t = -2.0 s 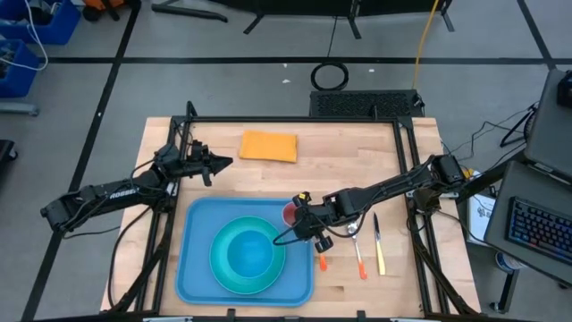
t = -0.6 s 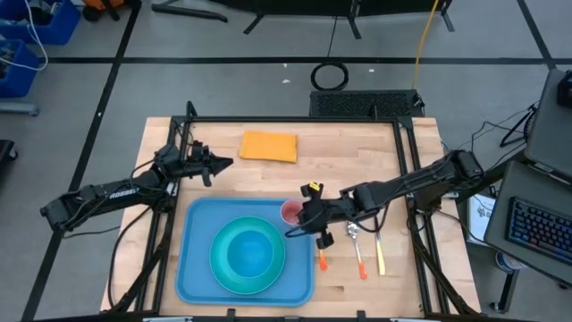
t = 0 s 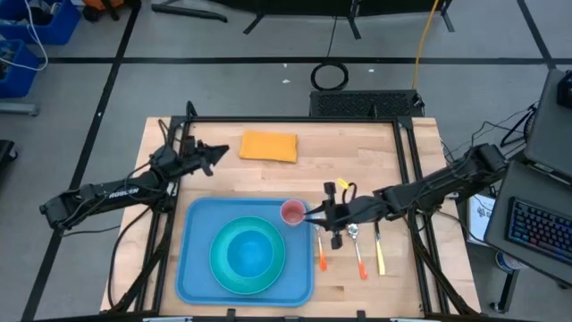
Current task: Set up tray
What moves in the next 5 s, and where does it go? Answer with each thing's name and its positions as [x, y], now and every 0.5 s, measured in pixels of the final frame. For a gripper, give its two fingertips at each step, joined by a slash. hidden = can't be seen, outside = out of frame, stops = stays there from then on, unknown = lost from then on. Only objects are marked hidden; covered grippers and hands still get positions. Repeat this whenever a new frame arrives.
robot's left gripper: [228, 145]/[229, 146] [221, 128]/[222, 130] [247, 135]/[248, 137] [262, 140]/[263, 142] [263, 144]/[266, 154] [271, 151]/[273, 161] [277, 157]/[277, 168] [281, 157]/[280, 167] [280, 156]/[280, 166] [280, 158]/[279, 168] [284, 155]/[283, 165]
robot's right gripper: [304, 219]/[304, 215] [308, 218]/[307, 214] [307, 207]/[307, 203] [308, 206]/[308, 202] [308, 199]/[308, 195] stops

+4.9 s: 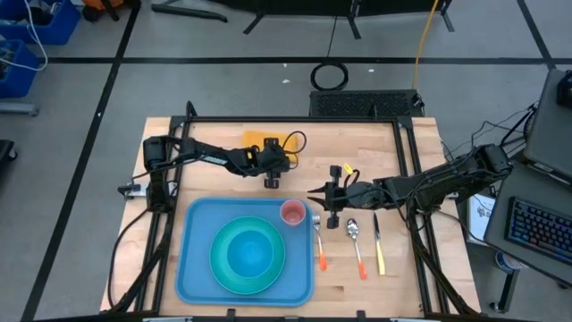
yellow cloth napkin: [268, 146] [268, 146] [268, 146] [266, 146] [262, 145] [263, 147] [263, 149] [263, 150] [262, 155] stops
robot's left gripper: [283, 155]/[283, 164] [287, 156]/[286, 166] [287, 158]/[287, 162] [286, 159]/[286, 159] [282, 157]/[282, 157] [283, 156]/[283, 156] [280, 157]/[280, 157] [279, 152]/[279, 152] [276, 150]/[276, 150] [277, 153]/[277, 153] [277, 155]/[277, 155]
robot's right gripper: [307, 196]/[307, 192] [307, 196]/[308, 192] [308, 196]/[308, 193] [308, 196]/[308, 193] [308, 196]/[308, 193] [307, 198]/[308, 194] [307, 198]/[308, 194] [307, 198]/[307, 194] [307, 198]/[307, 194] [308, 186]/[309, 179] [303, 170]/[305, 158]

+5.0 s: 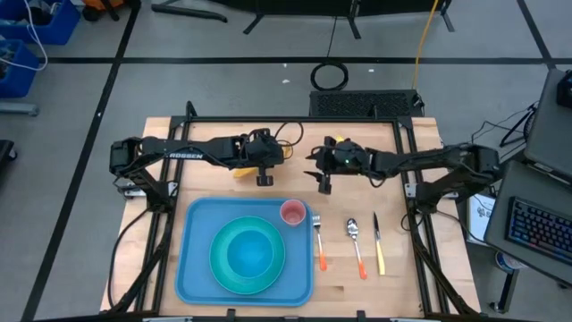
yellow cloth napkin: [262, 159] [263, 162] [264, 164] [266, 166] [266, 168] [266, 170] [266, 171] [266, 170] [268, 173] [270, 177] [266, 183]
robot's left gripper: [277, 155]/[277, 155] [278, 159]/[278, 159] [280, 161]/[280, 161] [284, 164]/[284, 164] [283, 166]/[283, 166] [285, 171]/[285, 171] [286, 170]/[286, 170] [285, 164]/[285, 164] [284, 158]/[284, 158] [275, 154]/[275, 154] [266, 159]/[266, 159]
robot's right gripper: [303, 170]/[305, 158] [300, 165]/[301, 153] [299, 168]/[299, 154] [298, 173]/[297, 158] [295, 167]/[295, 152] [294, 170]/[294, 156] [294, 172]/[293, 159] [295, 167]/[295, 166] [296, 163]/[296, 163] [289, 165]/[289, 165] [280, 169]/[280, 169]

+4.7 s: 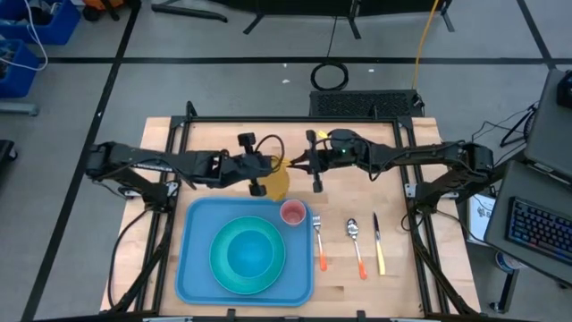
yellow cloth napkin: [271, 178] [263, 186] [253, 194] [246, 205] [242, 212] [236, 214] [231, 217] [224, 221] [214, 234] [206, 247] [204, 260]
robot's left gripper: [272, 156]/[272, 156] [261, 162]/[261, 162] [246, 171]/[246, 171] [235, 188]/[235, 188] [229, 197]/[229, 197] [224, 203]/[224, 203] [224, 204]/[224, 204] [217, 219]/[217, 219] [209, 230]/[209, 230] [204, 238]/[204, 238] [202, 251]/[202, 251]
robot's right gripper: [286, 166]/[286, 166] [275, 174]/[275, 174] [260, 188]/[260, 188] [252, 199]/[252, 199] [249, 205]/[249, 205] [247, 205]/[247, 205] [247, 209]/[246, 204] stops

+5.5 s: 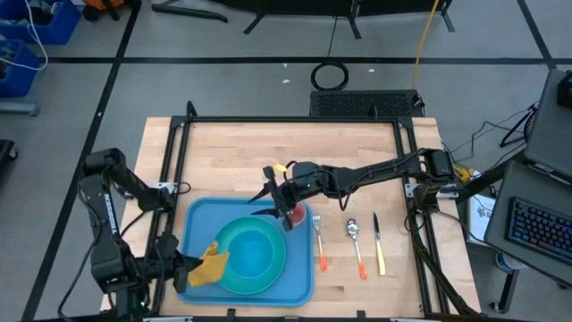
yellow cloth napkin: [207, 266] [206, 260] [205, 256] [205, 248] stops
robot's left gripper: [204, 260]/[204, 260] [201, 240]/[201, 240] [197, 231]/[197, 231] [196, 223]/[196, 223] [201, 218]/[202, 219] [206, 222]/[207, 222] [203, 220]/[208, 222] [208, 219]/[222, 233] [197, 242]/[197, 270] stops
robot's right gripper: [251, 213]/[247, 203] [251, 216]/[248, 206] [252, 222]/[248, 212] [253, 225]/[249, 215] [254, 227]/[250, 217] [255, 224]/[252, 215] [256, 225]/[252, 215] [262, 223]/[258, 215] [265, 212]/[261, 206] [249, 215]/[247, 209] [234, 222]/[232, 217]

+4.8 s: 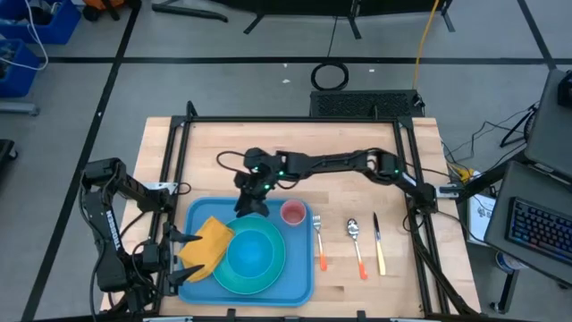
robot's left gripper: [200, 240]/[201, 268] [200, 239]/[201, 267] [200, 230]/[202, 257] stops
robot's right gripper: [236, 216]/[235, 211] [227, 220]/[226, 214] [220, 213]/[220, 206] [220, 231]/[219, 224] [221, 220]/[221, 214] [220, 228]/[220, 221] [218, 227]/[218, 221] [220, 226]/[220, 220] [219, 231]/[219, 225] [218, 230]/[218, 224] [217, 234]/[217, 228]

